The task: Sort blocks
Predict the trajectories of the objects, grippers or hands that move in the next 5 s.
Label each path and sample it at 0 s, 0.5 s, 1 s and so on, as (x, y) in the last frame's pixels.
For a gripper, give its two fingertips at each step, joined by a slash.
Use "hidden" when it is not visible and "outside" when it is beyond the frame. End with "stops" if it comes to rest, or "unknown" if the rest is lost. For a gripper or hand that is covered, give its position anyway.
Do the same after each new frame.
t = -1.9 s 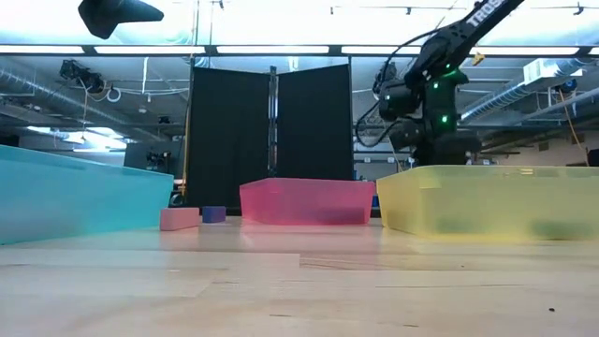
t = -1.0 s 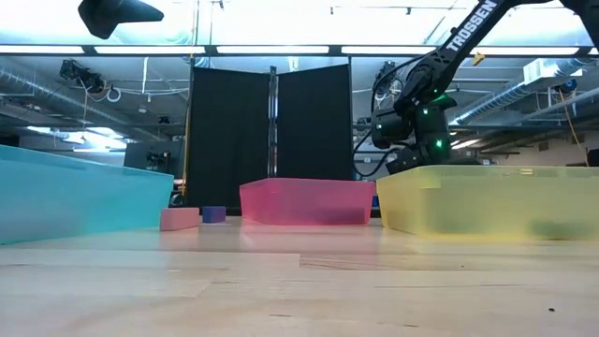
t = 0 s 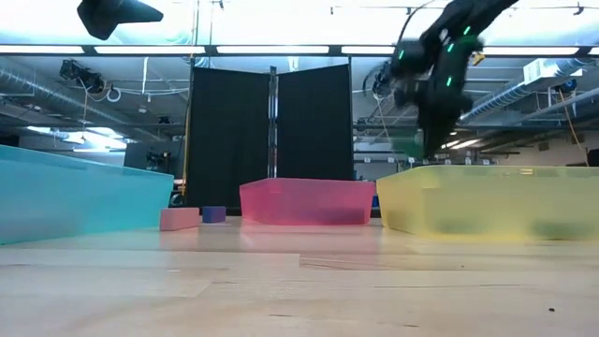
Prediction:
green block: (415, 143) (478, 138) hidden hidden hidden hidden hidden hidden hidden hidden hidden
robot's left gripper: (163, 17)/outside (163, 19)/outside (179, 74)/(187, 35) (174, 142)/(194, 136) (200, 193)/(223, 190) (201, 222)/(225, 223) (210, 223)/(215, 223) (233, 154)/(237, 152) (283, 161)/(291, 158) (257, 105)/(273, 90) (224, 54)/(234, 23)
robot's right gripper: (427, 161)/(425, 162) (491, 131)/(487, 135) (513, 174)/(497, 177) (432, 93)/(416, 114) (423, 85)/(409, 102) (412, 78)/(400, 96) (408, 75)/(399, 94) (415, 55)/(403, 80) (432, 14)/(414, 51) outside/(509, 30) outside

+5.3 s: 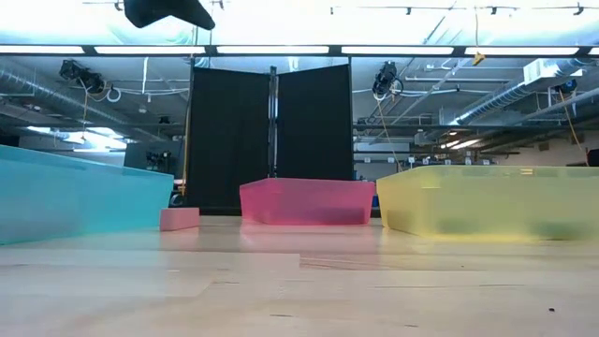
robot's left gripper: (213, 28)/outside (205, 14)/outside (205, 14)/outside outside outside outside outside outside outside outside outside
robot's right gripper: outside outside outside outside (543, 54)/(546, 58) (475, 139)/(479, 140) (456, 157)/(473, 160) (407, 89)/(420, 113) (410, 74)/(419, 99) (413, 66)/(421, 93) (413, 67)/(420, 92)

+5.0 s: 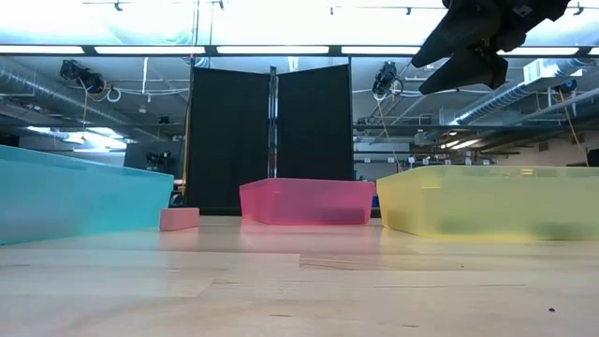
green block: hidden hidden hidden hidden hidden hidden (282, 51) (330, 97) (410, 174) (457, 221) (453, 223)
robot's left gripper: outside outside outside outside outside outside (147, 18)/(151, 7) (367, 72)/(372, 64) (435, 134)/(450, 120) (340, 53)/(355, 29) (225, 7)/outside
robot's right gripper: (413, 67)/(420, 92) (412, 67)/(420, 92) (412, 67)/(420, 92) (412, 67)/(420, 92) (412, 67)/(420, 92) (412, 68)/(420, 91) outside outside outside outside (256, 64)/(270, 84)

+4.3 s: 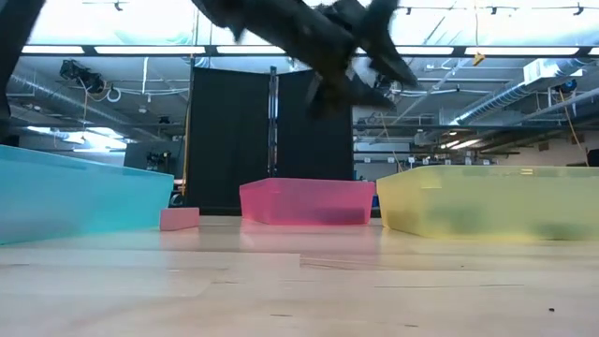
robot's left gripper: (399, 106)/(422, 84) (250, 21)/outside (216, 8)/outside outside outside outside stops
robot's right gripper: outside (321, 18)/(328, 45) (209, 118)/(228, 123) (170, 169)/(189, 168) (176, 193)/(183, 184) (174, 199)/(167, 184) (174, 207)/(166, 189) (188, 204)/(181, 190) (185, 216)/(180, 204) (184, 230)/(177, 219) (182, 230)/(177, 224)

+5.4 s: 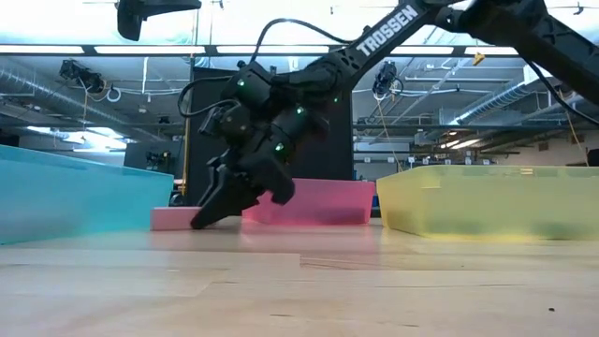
pink block: (184, 218) (158, 146) (84, 131) hidden hidden hidden hidden hidden hidden hidden hidden
robot's left gripper: (202, 4)/outside outside outside outside (194, 2)/outside (170, 117)/(181, 114) (159, 168)/(165, 169) (143, 177)/(140, 180) (142, 202)/(135, 205) (122, 216)/(111, 220) (118, 217)/(113, 219)
robot's right gripper: (189, 227)/(187, 225) (158, 133)/(157, 132) (86, 140)/(91, 138) (83, 114)/(102, 110) (227, 87)/(236, 90) (320, 9)/(321, 20) outside/(382, 2) outside/(391, 13) (395, 3)/(389, 14) (392, 7)/(387, 18) (391, 8)/(387, 19)

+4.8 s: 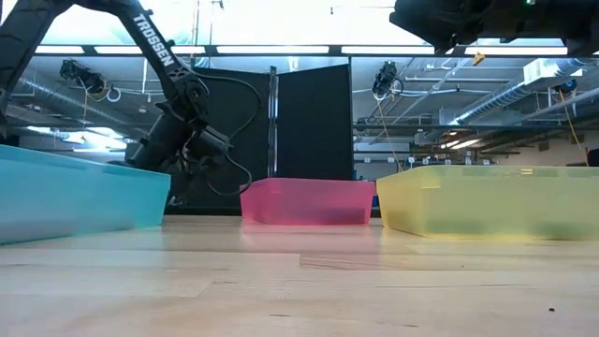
robot's left gripper: (120, 217)/(113, 220) (139, 194)/(136, 197) (274, 127)/(277, 126) (286, 137)/(302, 127) (233, 21)/outside (185, 9)/outside outside outside outside outside outside
robot's right gripper: (391, 8)/(387, 19) (391, 8)/(387, 19) outside/(388, 3) outside outside/(339, 0) outside outside outside outside outside outside

